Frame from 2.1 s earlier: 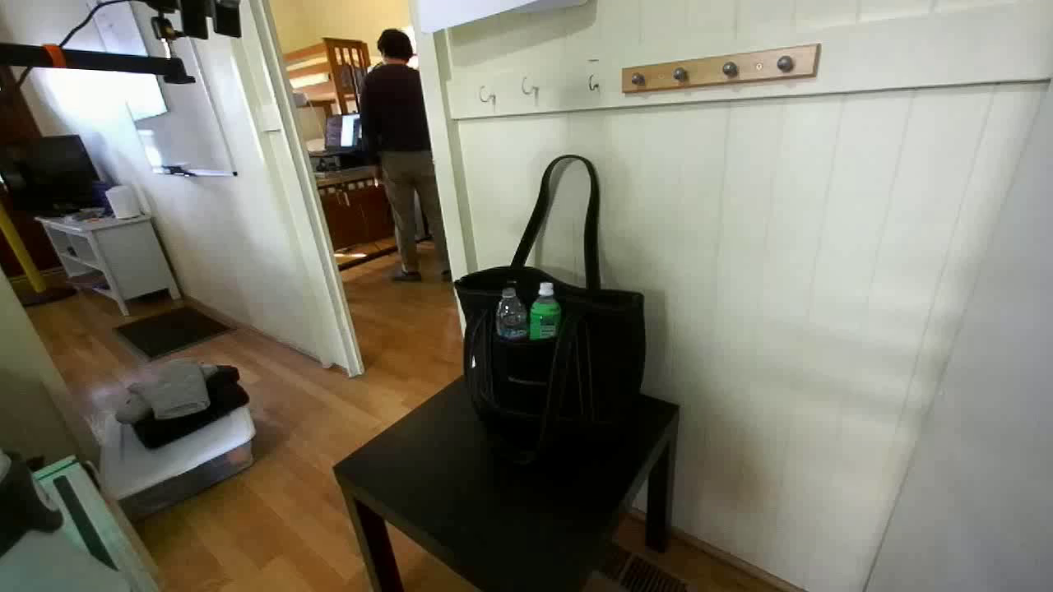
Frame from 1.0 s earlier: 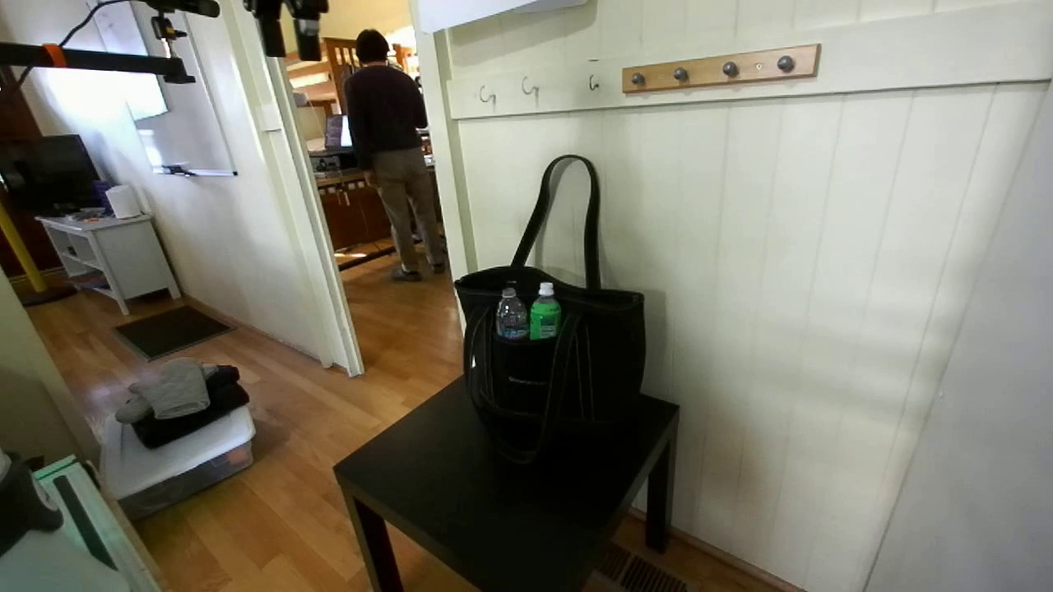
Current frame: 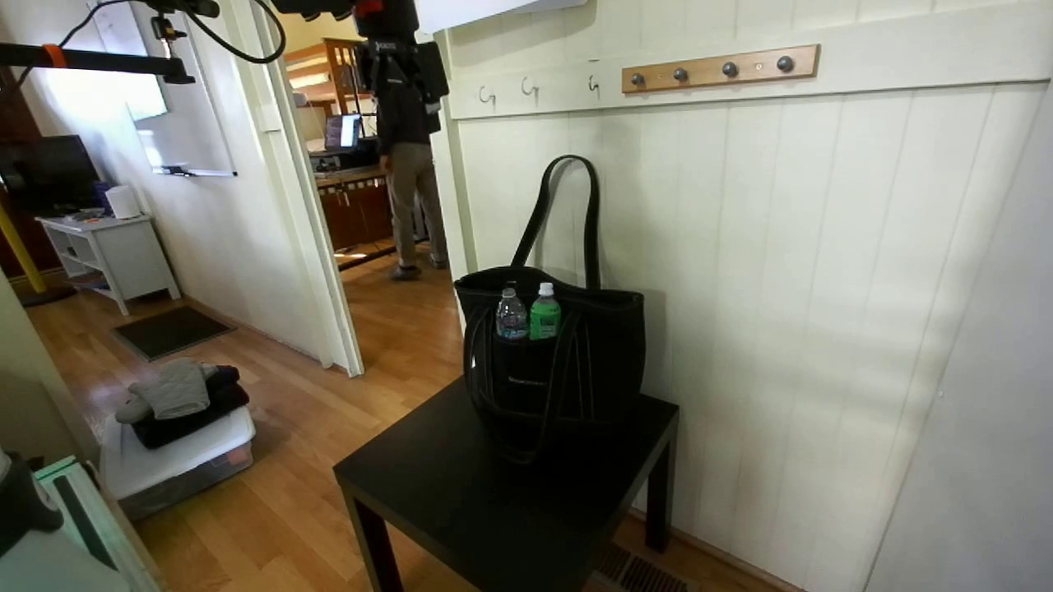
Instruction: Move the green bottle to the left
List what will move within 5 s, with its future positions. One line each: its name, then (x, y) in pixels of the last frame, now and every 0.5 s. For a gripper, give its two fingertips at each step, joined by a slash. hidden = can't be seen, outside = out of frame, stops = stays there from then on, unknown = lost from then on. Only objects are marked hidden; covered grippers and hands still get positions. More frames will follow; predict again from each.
gripper: (434, 132)/(395, 126) (456, 143)/(417, 136) (499, 188)/(459, 180) (521, 229)/(480, 223) (535, 251)/(495, 245) (538, 255)/(498, 248) (559, 268)/(520, 261) (563, 279)/(523, 272) (562, 288)/(524, 283) stops

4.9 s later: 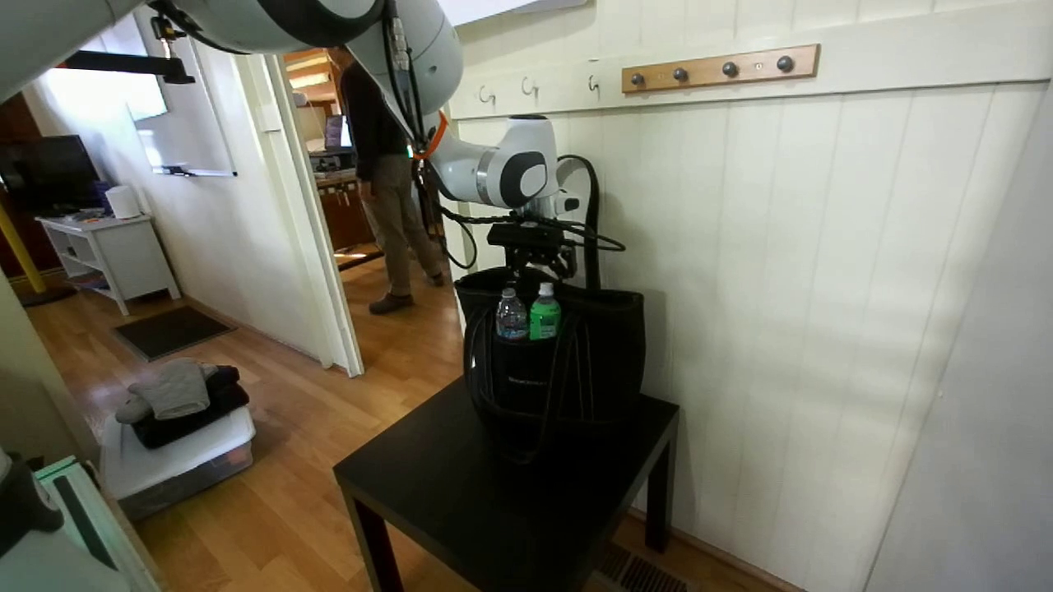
green bottle: (543, 334) (543, 334) (544, 334) (547, 330) (552, 315) (558, 297) (563, 277) (546, 267) (507, 278) (483, 287) (485, 288)
gripper: (562, 290)/(527, 286) (559, 292)/(532, 288) (556, 294)/(541, 292) (559, 290)/(544, 288) (564, 267)/(549, 265) (566, 249)/(551, 248) (574, 227)/(559, 227) (557, 215)/(541, 215) (520, 229)/(505, 228) (498, 240)/(482, 238) (499, 241)/(483, 239)

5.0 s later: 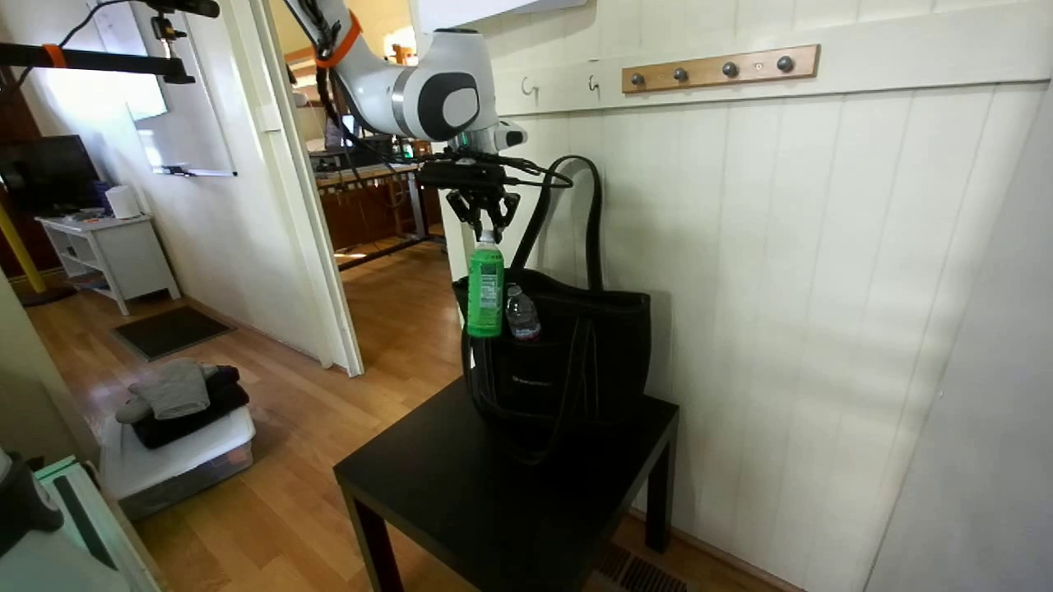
green bottle: (485, 288) (501, 283) (517, 288) (520, 291) (519, 296) (518, 301) (522, 304) (523, 309) (523, 320) (522, 332) (522, 340)
clear water bottle: (525, 327) (534, 329) (546, 337) (548, 339) (547, 343) (546, 347) stops
gripper: (499, 241)/(483, 239) (512, 239)/(496, 238) (526, 243)/(510, 243) (531, 246)/(516, 246) (532, 245)/(516, 244) (531, 256)/(515, 255) (539, 258)/(524, 255) (543, 257)/(529, 253) (546, 279)/(532, 275) (543, 290)/(530, 286) (538, 305)/(525, 301)

